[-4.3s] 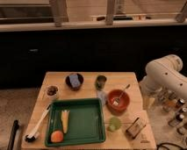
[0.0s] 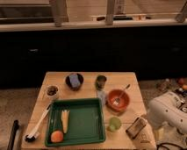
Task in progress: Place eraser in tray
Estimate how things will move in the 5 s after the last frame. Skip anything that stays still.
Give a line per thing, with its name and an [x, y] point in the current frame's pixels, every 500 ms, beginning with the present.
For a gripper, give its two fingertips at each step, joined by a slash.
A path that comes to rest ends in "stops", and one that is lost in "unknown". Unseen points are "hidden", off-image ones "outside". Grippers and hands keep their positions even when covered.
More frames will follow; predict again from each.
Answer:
wooden board eraser: [136, 128] [136, 128] [136, 128] [134, 128] [131, 128] [129, 128] [127, 128] [125, 128] [122, 128] [120, 128] [118, 128]
robot's right gripper: [159, 140]/[144, 118] [158, 141]/[142, 120] [151, 141]/[136, 120] [148, 140]/[135, 122] [143, 133]/[139, 126] [142, 127]/[141, 126] [142, 125]/[141, 124] [140, 125]/[139, 124] [137, 124]/[136, 123] [132, 124]/[131, 122] [127, 123]/[126, 121]

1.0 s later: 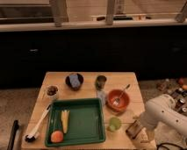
wooden board eraser: [136, 128] [134, 128] [131, 128] [129, 128] [127, 128] [125, 128] [122, 128] [120, 128] [118, 128] [116, 128] [113, 127]
robot's right gripper: [151, 141]/[136, 120] [148, 140]/[135, 122] [143, 133]/[139, 126] [142, 127]/[141, 126] [142, 125]/[141, 124] [140, 125]/[139, 124] [137, 124]/[136, 123] [132, 124]/[131, 122] [127, 123]/[126, 121] [120, 122]/[119, 120] [114, 121]/[113, 120]

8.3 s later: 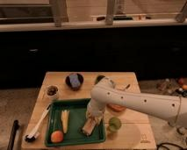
wooden board eraser: [90, 125] [91, 125] [90, 124] [88, 122] [85, 122] [82, 121] stops
robot's right gripper: [92, 121]/[91, 120] [93, 121]/[91, 120] [92, 120]/[91, 120] [90, 118]/[89, 118] [88, 118]/[84, 117] [91, 121]/[77, 114] [92, 122]/[74, 113] [93, 120]/[74, 112] [93, 118]/[74, 110] stops

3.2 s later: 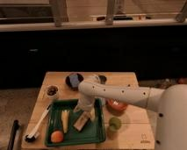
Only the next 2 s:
robot's right gripper: [92, 121]/[74, 113] [93, 119]/[74, 111] [93, 117]/[74, 109] stops

